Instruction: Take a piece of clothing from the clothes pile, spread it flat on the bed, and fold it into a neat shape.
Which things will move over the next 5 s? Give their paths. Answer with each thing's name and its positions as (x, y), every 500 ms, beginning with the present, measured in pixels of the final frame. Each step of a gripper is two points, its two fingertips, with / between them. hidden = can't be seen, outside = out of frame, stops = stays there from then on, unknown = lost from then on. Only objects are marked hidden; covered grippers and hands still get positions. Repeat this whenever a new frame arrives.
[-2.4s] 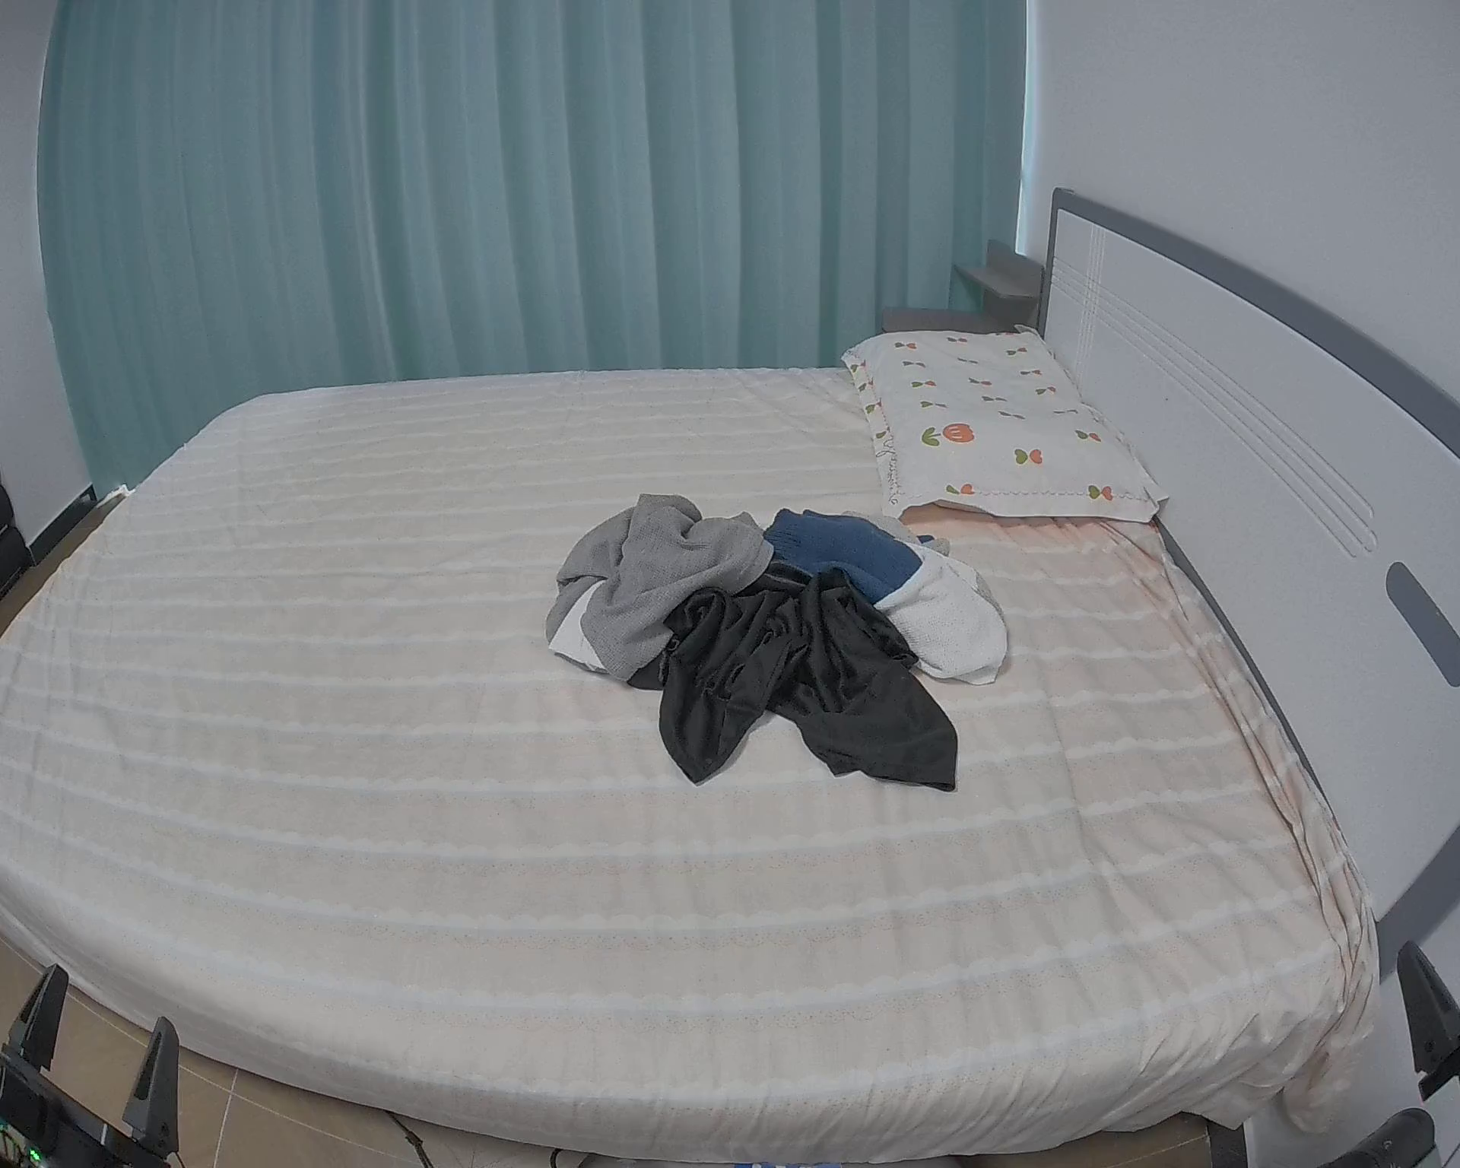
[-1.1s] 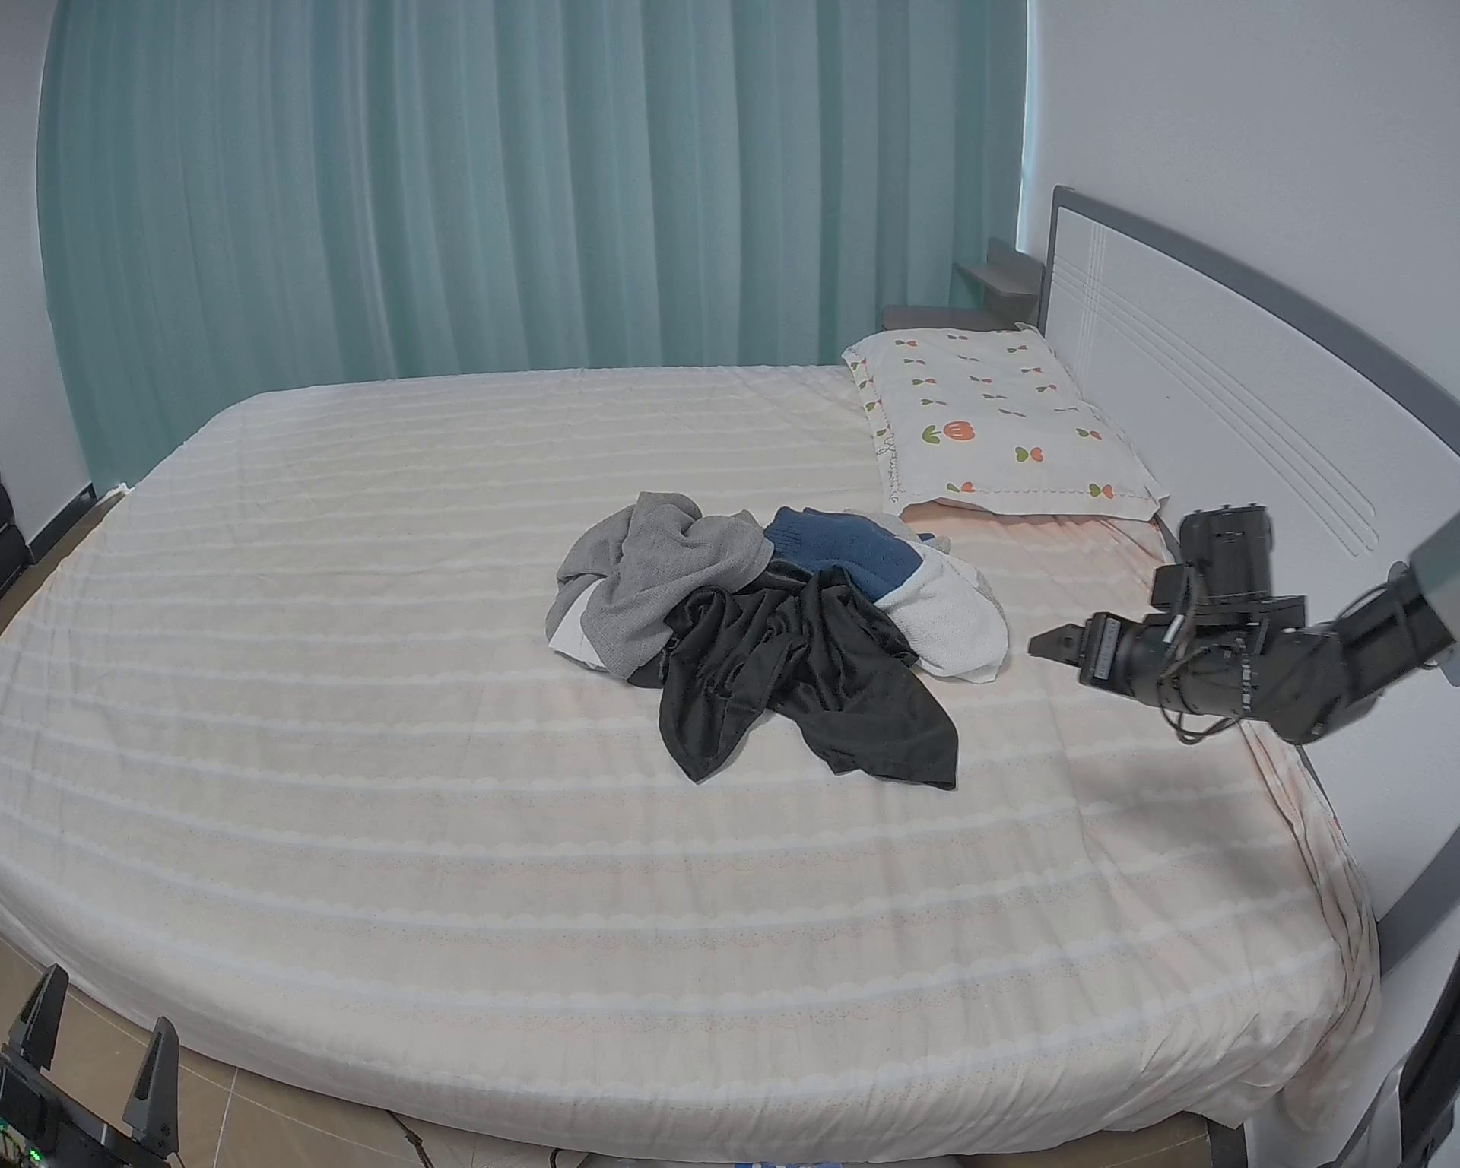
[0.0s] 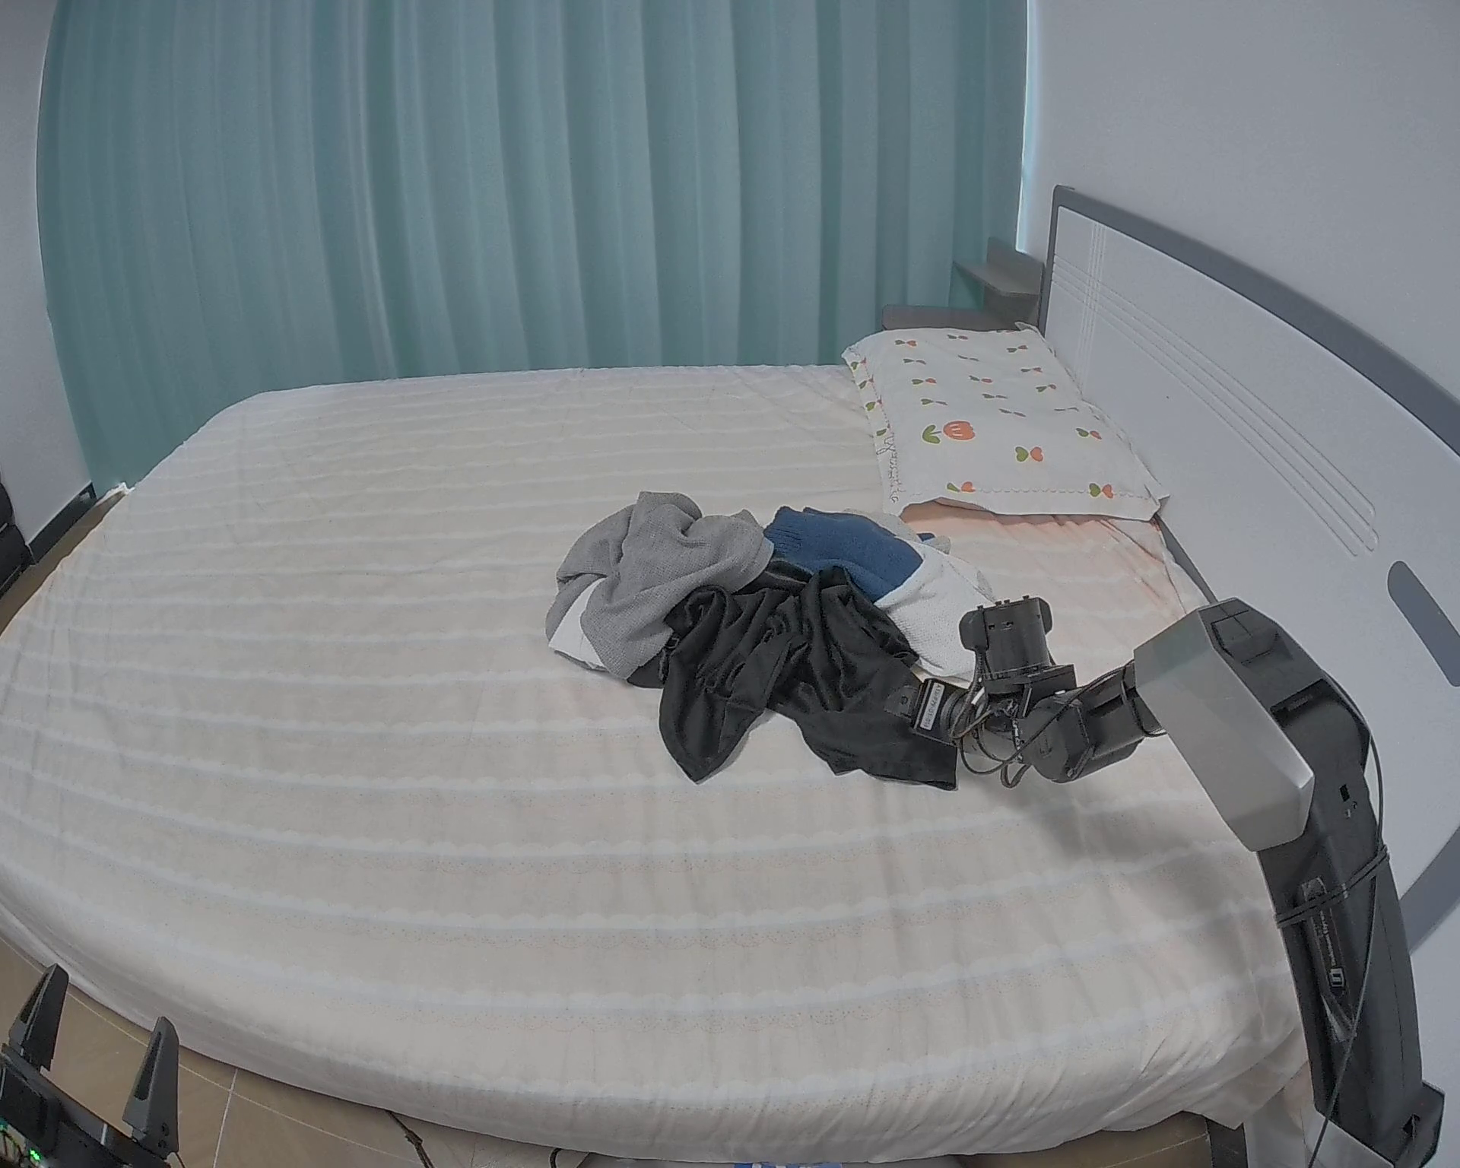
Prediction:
black T-shirt: (803, 675) (803, 675) (805, 675) (827, 707) (853, 737) (871, 751) (869, 739) (873, 721) (877, 704) (897, 682) (927, 661)
robot's left gripper: (66, 971)/(168, 1023) (66, 971)/(168, 1023) (66, 971)/(168, 1023) (66, 971)/(168, 1023) (67, 969)/(173, 1027) (29, 851)/(120, 921) (234, 760)/(344, 802) (507, 757)/(629, 780) (699, 754)/(813, 763) (698, 750)/(804, 744) (658, 761)/(755, 740)
robot's right gripper: (892, 694)/(971, 722) (878, 711)/(943, 733) (911, 730)/(915, 733) (950, 760)/(955, 764) (1019, 765)/(1023, 769) (1025, 700)/(1028, 704) (1000, 660)/(1003, 664) (990, 629)/(994, 634) (997, 545)/(1001, 551) (1030, 452)/(1033, 458) (1099, 391)/(1101, 398)

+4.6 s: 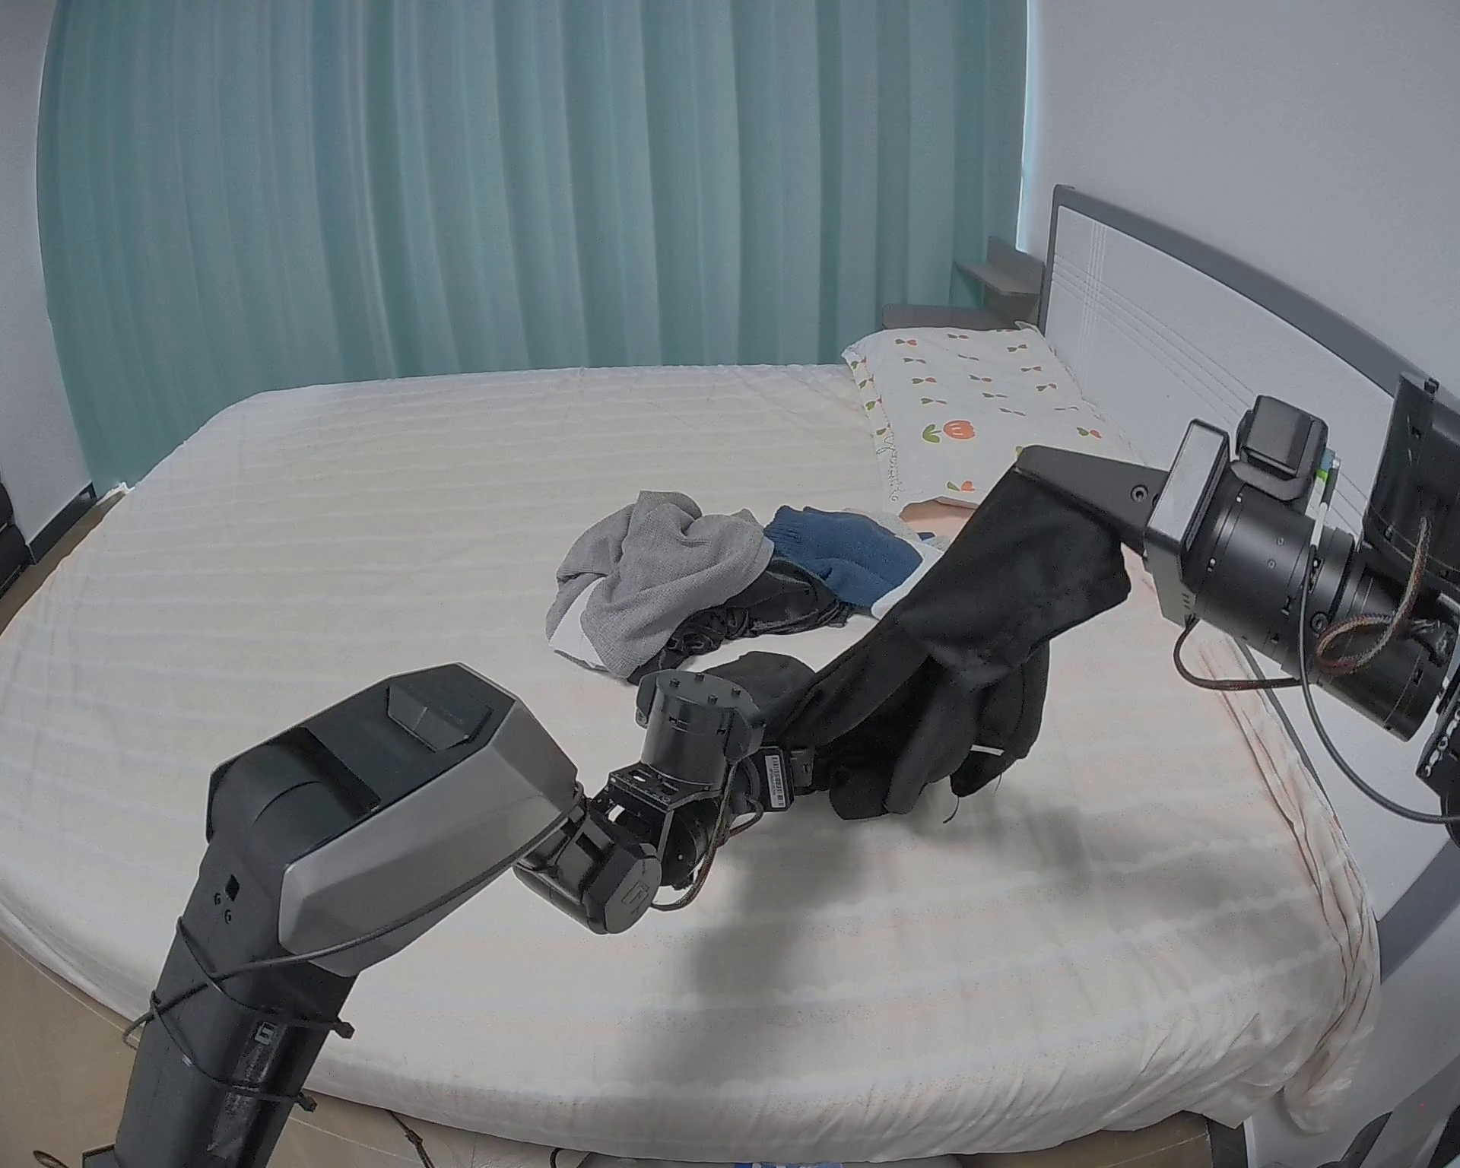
black T-shirt: (901, 678) (933, 657) (936, 674) (924, 710) (887, 724) (855, 729) (852, 751) (850, 772) (850, 781) (854, 772) (857, 764)
robot's left gripper: (689, 751)/(793, 743) (649, 762)/(746, 740) (658, 753)/(685, 745) (659, 728)/(666, 725) (601, 604)/(610, 599) (603, 670)/(610, 664) (618, 735)/(624, 728) (617, 747)/(623, 740) (597, 758)/(603, 751) (576, 748)/(582, 741) (560, 729)/(566, 722)
robot's right gripper: (1041, 431)/(1044, 437) (1115, 385)/(1117, 392) (1109, 428)/(1111, 434) (1075, 500)/(1078, 505) (1094, 472)/(1099, 476) (1101, 547)/(1104, 552) (1093, 601)/(1097, 606) (1078, 625)/(1082, 629) (1071, 633)/(1076, 637) (1081, 622)/(1086, 626) (1090, 607)/(1094, 612)

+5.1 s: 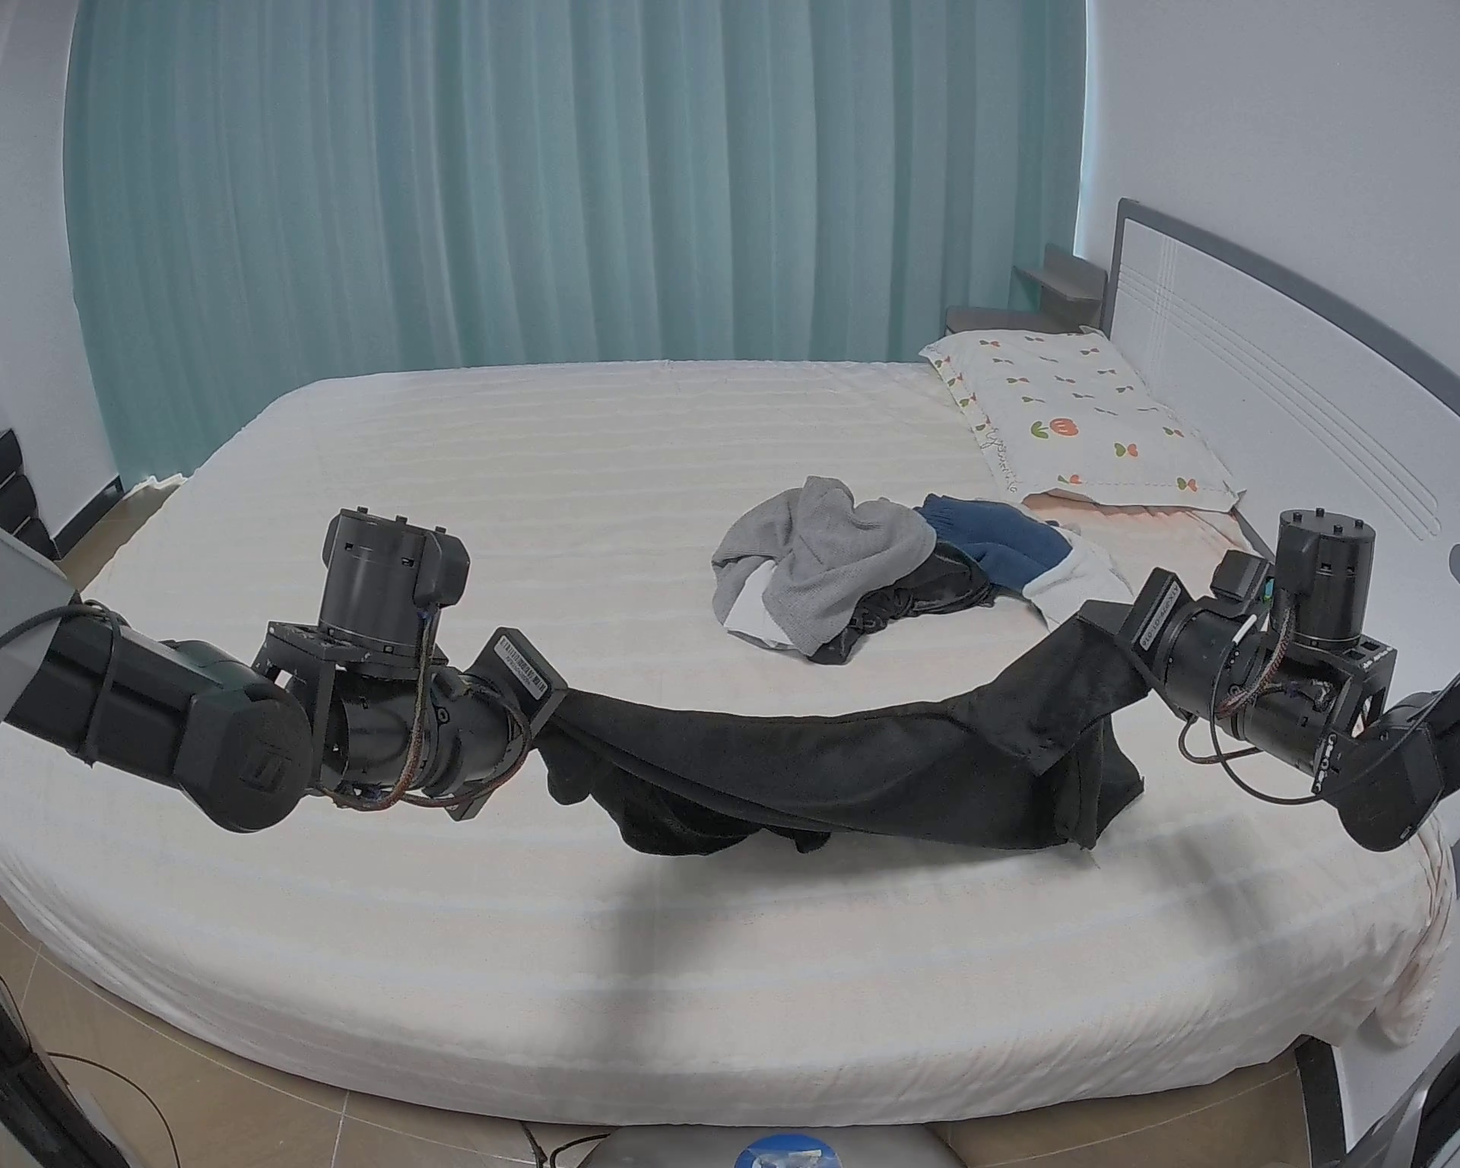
black T-shirt: (858, 762) (858, 766) (849, 764) (844, 780) (851, 786) (858, 792) (866, 791) (877, 778) (888, 765) (899, 740) (914, 700)
robot's left gripper: (559, 726)/(565, 719) (549, 703)/(554, 696) (539, 686)/(544, 678) (538, 689)/(543, 681) (543, 693)/(549, 685) (548, 700)/(554, 692) (566, 706)/(571, 698) (581, 683)/(589, 676) (607, 667)/(614, 659) (647, 635)/(655, 627) (645, 594)/(653, 585)
robot's right gripper: (1090, 593)/(1094, 598) (1086, 589)/(1089, 594) (1090, 556)/(1093, 561) (1074, 559)/(1077, 564) (1069, 561)/(1072, 566) (1075, 582)/(1079, 588) (1125, 583)/(1127, 589) (1163, 542)/(1166, 548) (1158, 525)/(1161, 532) (1203, 467)/(1204, 474) (1255, 416)/(1256, 424)

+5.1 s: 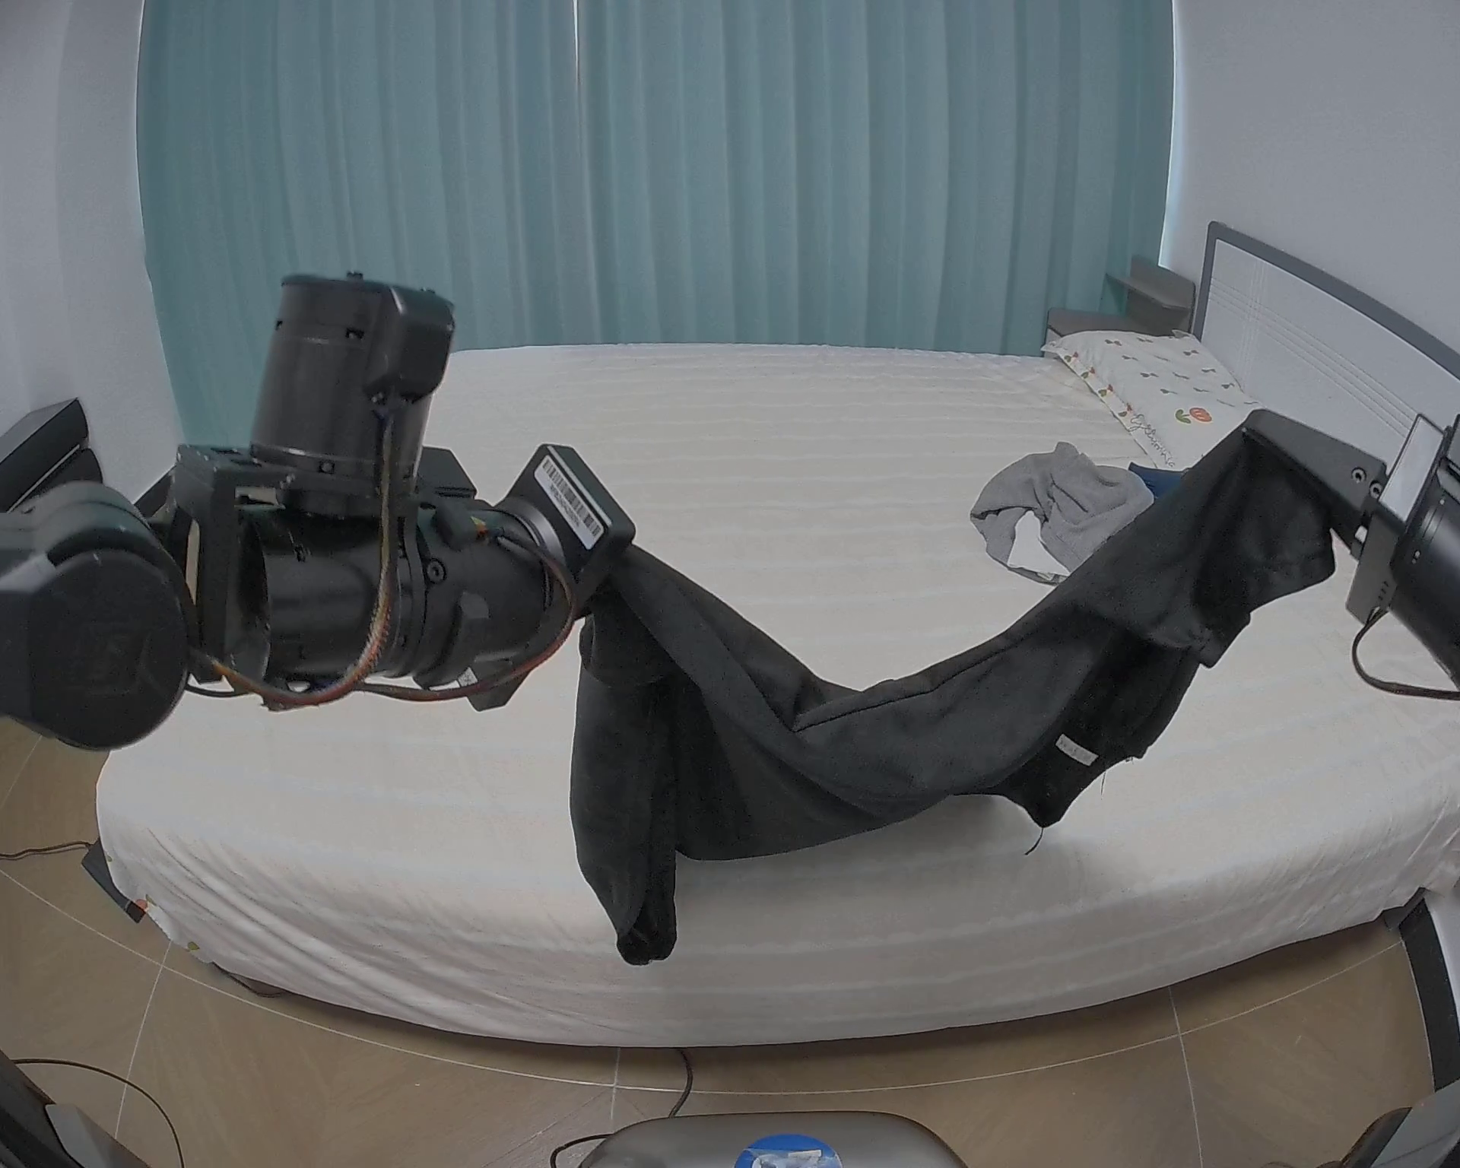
black T-shirt: (917, 691) (935, 570) (909, 652) (883, 733) (861, 810) (855, 859) (855, 865) (855, 865) (855, 865) (868, 827) (876, 802)
robot's left gripper: (632, 570)/(640, 561) (529, 385)/(536, 374) (564, 488)/(570, 480) (597, 583)/(602, 577) (621, 659)/(629, 648) (575, 801)/(643, 728) (514, 826)/(594, 764) (504, 847)/(588, 781) (541, 893)/(623, 823) (545, 924)/(632, 857) (580, 903)/(670, 842)
robot's right gripper: (1276, 391)/(1277, 399) (1360, 156)/(1362, 166) (1193, 238)/(1196, 245) (1098, 373)/(1101, 378) (1053, 495)/(1064, 509) (1014, 661)/(1076, 706) (1057, 703)/(1113, 751) (1091, 781)/(1144, 833) (1104, 831)/(1155, 877) (1100, 869)/(1152, 914) (1089, 870)/(1141, 914)

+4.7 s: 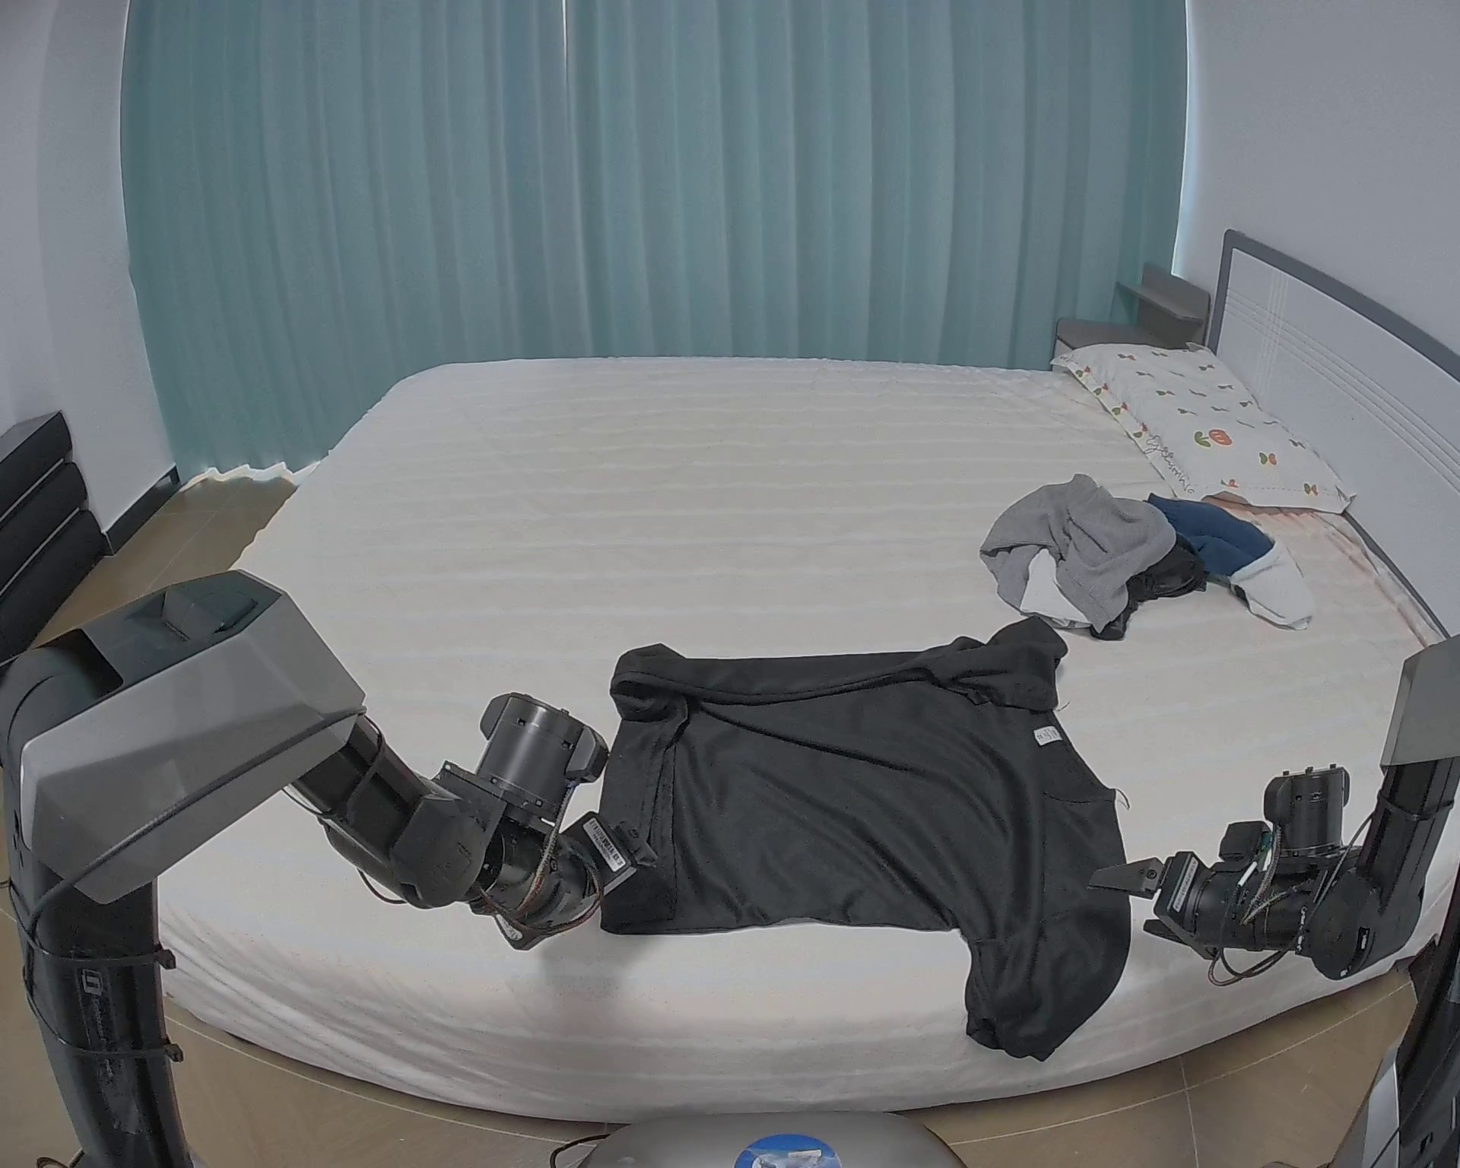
black T-shirt: (874, 808) (878, 798) (878, 798) (835, 804) (817, 810) (817, 810) (815, 810) (807, 811) (795, 819) (803, 829) (810, 840)
robot's left gripper: (556, 921)/(645, 856) (588, 912)/(678, 851) (593, 907)/(679, 838) (577, 909)/(663, 840) (547, 888)/(634, 824) (551, 875)/(633, 831) (546, 889)/(551, 887) (458, 892)/(463, 890) (426, 896)/(431, 894) (427, 908)/(433, 906) (411, 942)/(417, 940)
robot's right gripper: (1095, 870)/(1147, 915) (1088, 871)/(1140, 915) (1088, 871)/(1140, 915) (1087, 872)/(1140, 916) (1062, 885)/(1118, 926) (1049, 890)/(1107, 928) (1049, 895)/(1107, 933) (1046, 901)/(1105, 938) (1017, 896)/(1079, 925) (1076, 944)/(1080, 945) (1147, 951)/(1151, 951)

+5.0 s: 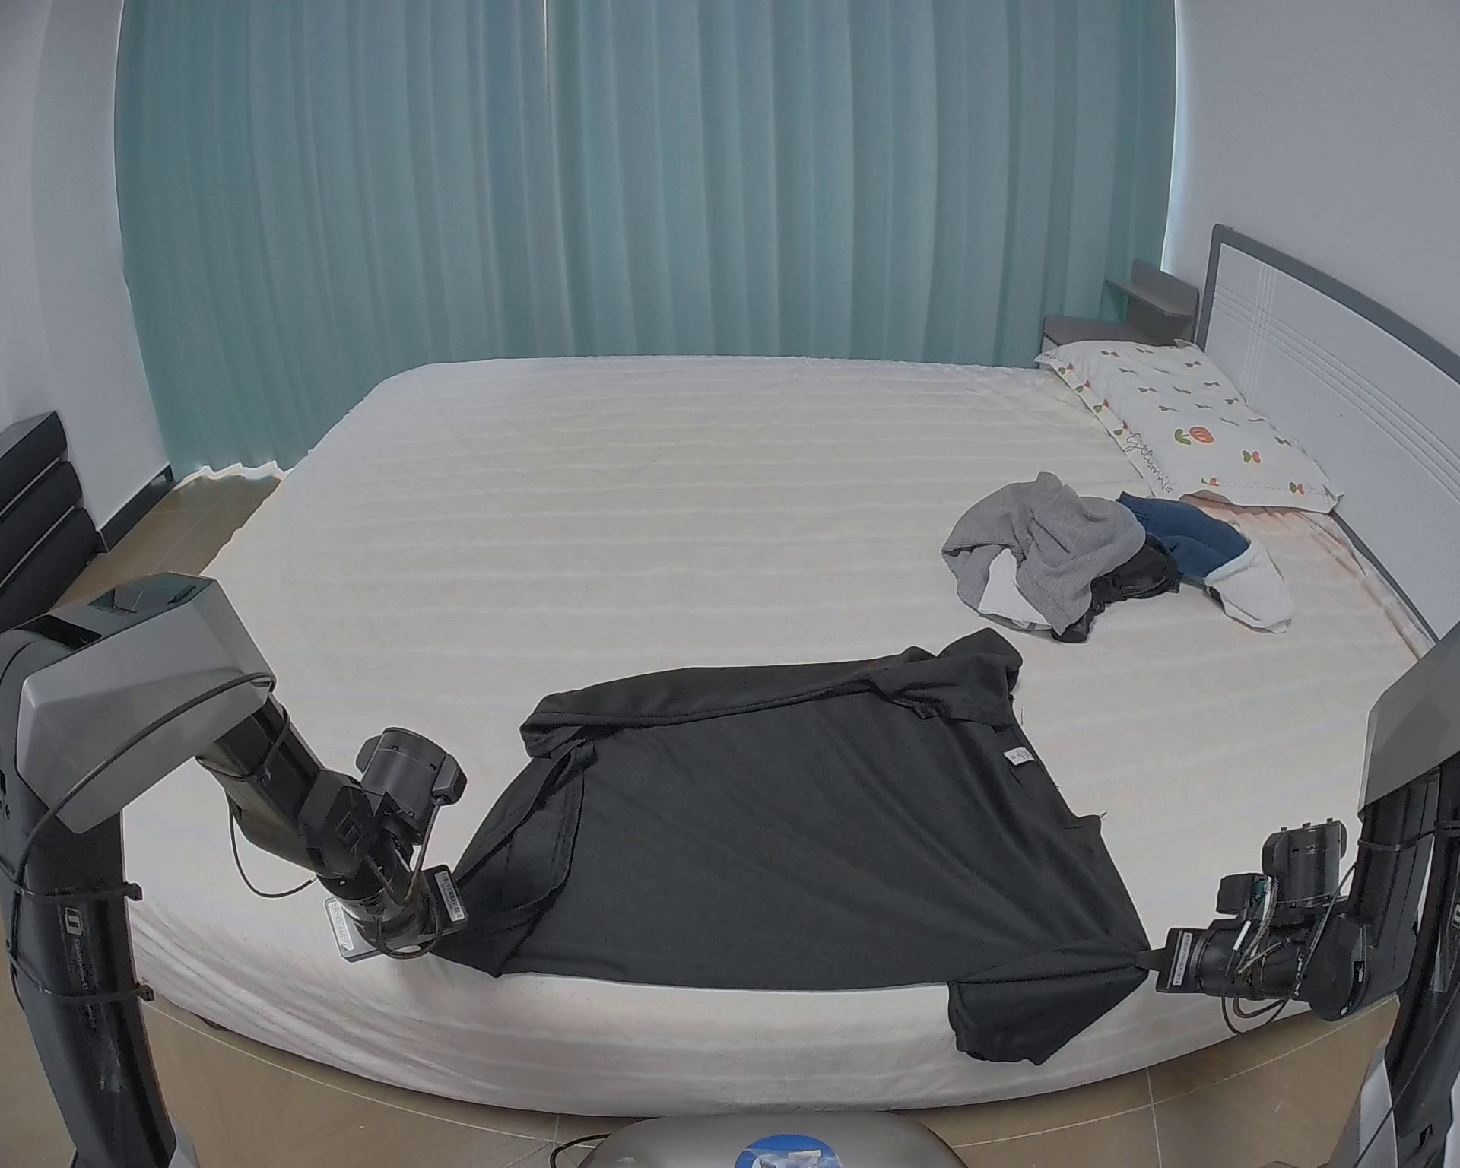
black T-shirt: (810, 840) (803, 844) (803, 844) (803, 879) (803, 902) (803, 906) (803, 906) (800, 901) stops
robot's left gripper: (411, 942)/(417, 940) (407, 946)/(480, 920) (423, 879)/(503, 810) (444, 844)/(517, 768) (470, 831)/(536, 754) (511, 794)/(582, 726) (503, 803)/(576, 743) (528, 745)/(532, 741) (505, 691)/(508, 687) (462, 727)/(511, 655) (493, 758)/(545, 678)
robot's right gripper: (1147, 951)/(1151, 951) (1112, 914)/(1171, 925) (1117, 842)/(1170, 879) (1108, 828)/(1158, 868) (1099, 827)/(1145, 874) (1093, 813)/(1130, 870) (1085, 819)/(1123, 876) (1084, 821)/(1122, 877) stops

